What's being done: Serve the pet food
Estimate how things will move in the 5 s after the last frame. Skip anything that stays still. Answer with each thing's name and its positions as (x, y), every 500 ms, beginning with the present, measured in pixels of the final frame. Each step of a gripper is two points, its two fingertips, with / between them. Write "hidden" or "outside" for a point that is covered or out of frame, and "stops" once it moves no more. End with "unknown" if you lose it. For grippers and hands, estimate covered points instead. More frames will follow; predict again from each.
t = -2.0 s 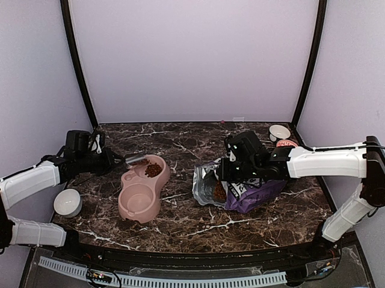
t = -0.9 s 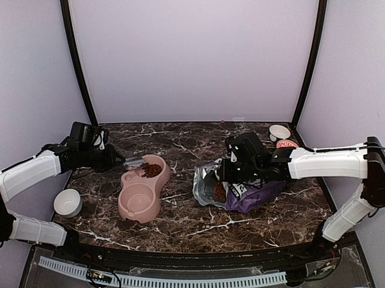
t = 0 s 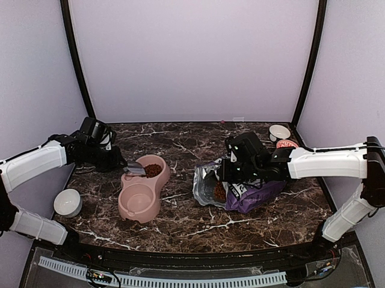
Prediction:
metal scoop: (134, 169) (140, 162) (151, 165) (169, 175) (187, 185) (201, 187) (206, 188) (208, 189) (210, 190) stops
robot's left gripper: (125, 165)/(126, 164) (129, 160)/(130, 160) (137, 164)/(138, 163) (154, 171)/(155, 171) (173, 181)/(174, 181) (191, 183)/(192, 183) (194, 185)/(195, 185) (200, 187)/(201, 187) (204, 188)/(205, 187) stops
robot's right gripper: (219, 171)/(219, 171) (218, 171)/(218, 171) (212, 169)/(212, 169) (210, 168)/(210, 168) (210, 169)/(210, 169) stops

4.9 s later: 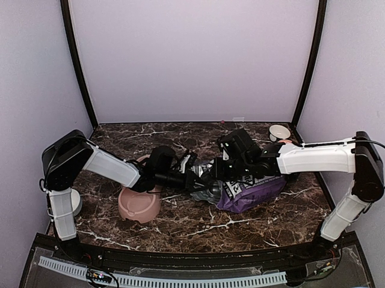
metal scoop: (212, 190) (213, 190) (212, 190) (211, 188) (209, 187) (206, 185) (202, 186) (197, 186) (193, 181) (191, 174) (190, 163)
robot's left gripper: (207, 187)/(208, 187) (206, 188)/(207, 188) (203, 188)/(204, 188) (201, 186)/(202, 185) (198, 186)/(199, 186) (193, 183)/(193, 183) (188, 183)/(188, 183) (182, 185)/(183, 184) (176, 186)/(177, 186) (172, 174)/(173, 174) (170, 164)/(171, 163)

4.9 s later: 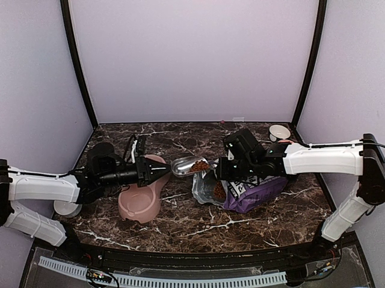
metal scoop: (189, 166) (193, 154) (194, 146) (175, 137) (143, 149) (132, 163) (128, 170) (124, 175) (120, 181) (120, 185) (120, 188)
robot's left gripper: (170, 168)/(171, 168) (172, 155)/(172, 154) (174, 147)/(174, 146) (156, 140)/(155, 140) (122, 153)/(122, 152) (114, 167)/(114, 166) (109, 173)/(109, 172) (106, 178)/(107, 177) (104, 181)/(105, 181) (105, 185)/(105, 184) (105, 187)/(106, 187)

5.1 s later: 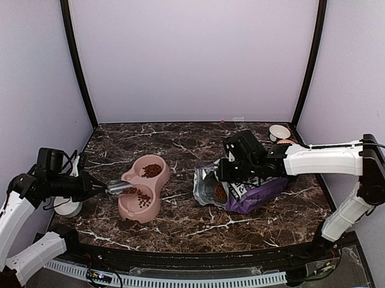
metal scoop: (120, 188) (119, 189) (121, 192) (120, 195) (124, 189) (142, 185) (172, 185) (196, 183) (207, 186) (211, 187) (214, 189)
robot's left gripper: (105, 188)/(106, 187) (104, 188)/(105, 188) (107, 192)/(108, 192) (108, 193)/(109, 193) (108, 189)/(110, 189) (124, 180)/(125, 180) (157, 184)/(158, 184) (184, 178)/(185, 178) (197, 183)/(199, 183) (201, 186)/(203, 186) (209, 187)/(210, 187)

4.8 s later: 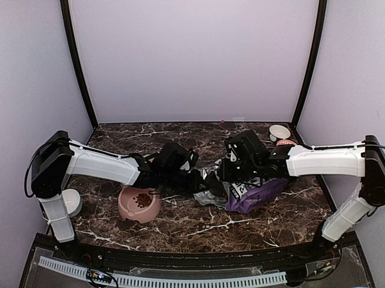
metal scoop: (213, 188) (215, 189) (216, 190) (216, 190) (215, 191) (213, 191) (213, 190) (210, 188) (205, 190) (202, 178) (201, 171)
robot's left gripper: (206, 187)/(208, 187) (210, 188)/(211, 187) (209, 188)/(210, 187) (206, 188)/(207, 188) (203, 189)/(203, 189) (199, 189)/(200, 189) (198, 189)/(199, 189) (195, 186)/(196, 185) (188, 190)/(189, 190) (183, 179)/(184, 179) (180, 173)/(181, 172)

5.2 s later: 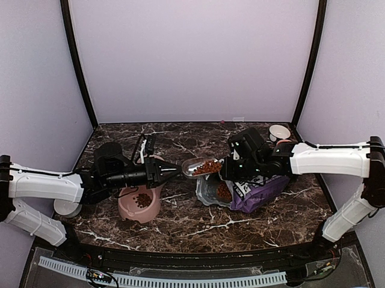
metal scoop: (201, 168) (205, 163) (206, 160) (196, 160) (166, 160) (141, 169) (127, 177) (122, 180) (121, 181) (119, 183) (118, 184)
robot's left gripper: (181, 169)/(182, 169) (185, 165)/(185, 164) (188, 162)/(188, 161) (175, 159)/(176, 159) (145, 163)/(146, 163) (124, 173)/(124, 172) (109, 180)/(110, 180) (104, 184)/(104, 183) stops

